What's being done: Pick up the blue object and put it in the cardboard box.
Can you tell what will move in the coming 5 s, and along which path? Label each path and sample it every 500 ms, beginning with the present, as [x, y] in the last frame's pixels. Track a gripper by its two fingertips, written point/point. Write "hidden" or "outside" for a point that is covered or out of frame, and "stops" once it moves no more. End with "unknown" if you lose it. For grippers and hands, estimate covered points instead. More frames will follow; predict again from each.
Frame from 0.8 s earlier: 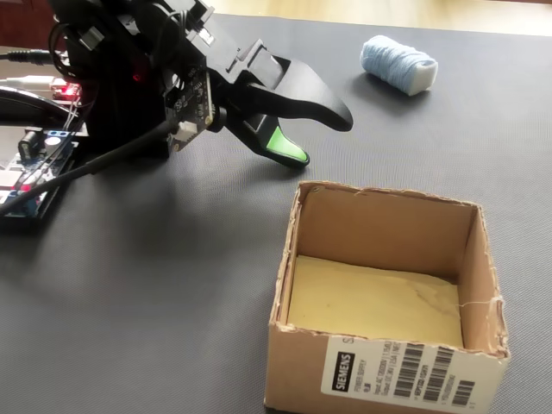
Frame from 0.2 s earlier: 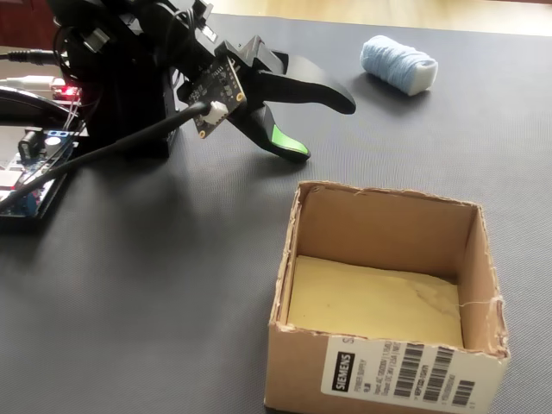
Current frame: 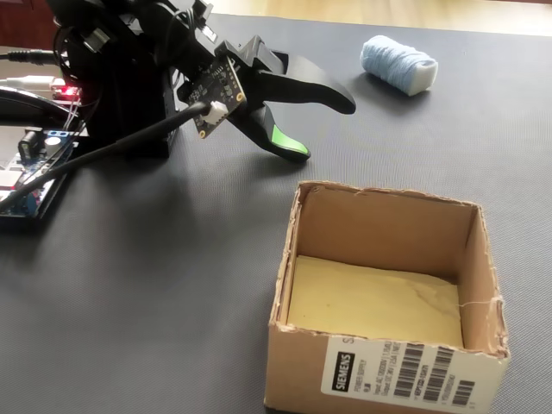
light blue yarn spool: [399, 66] [399, 66] [399, 66] [399, 66] [399, 66] [399, 66] [402, 65] [407, 63] [406, 66] [433, 43] [423, 64]
black robot gripper: [309, 156]/[353, 110] [309, 156]/[353, 110] [313, 130]/[353, 81] [318, 104]/[354, 51] [333, 80]/[367, 25] [366, 57]/[403, 7] [373, 71]/[412, 28] [384, 83]/[417, 46] [382, 85]/[413, 53] [411, 63]/[447, 28] [387, 81]/[442, 48]

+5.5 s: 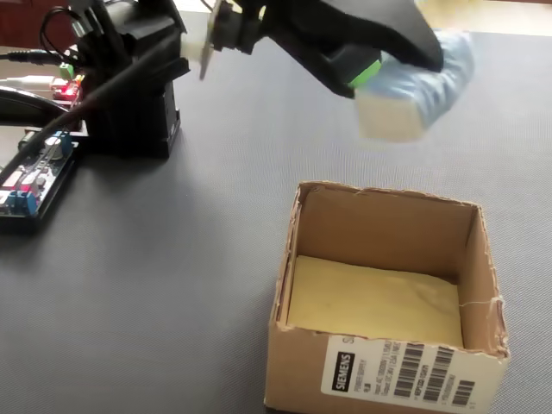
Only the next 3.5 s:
light blue yarn spool: [414, 85] [394, 162] [391, 275] [392, 302] stops
black robot gripper: [364, 98]/[438, 69] [370, 160]/[417, 134] [375, 184]/[415, 152] [404, 124]/[442, 62] [373, 118]/[408, 51] [322, 150]/[363, 100] [308, 161]/[353, 117] [308, 161]/[353, 116]

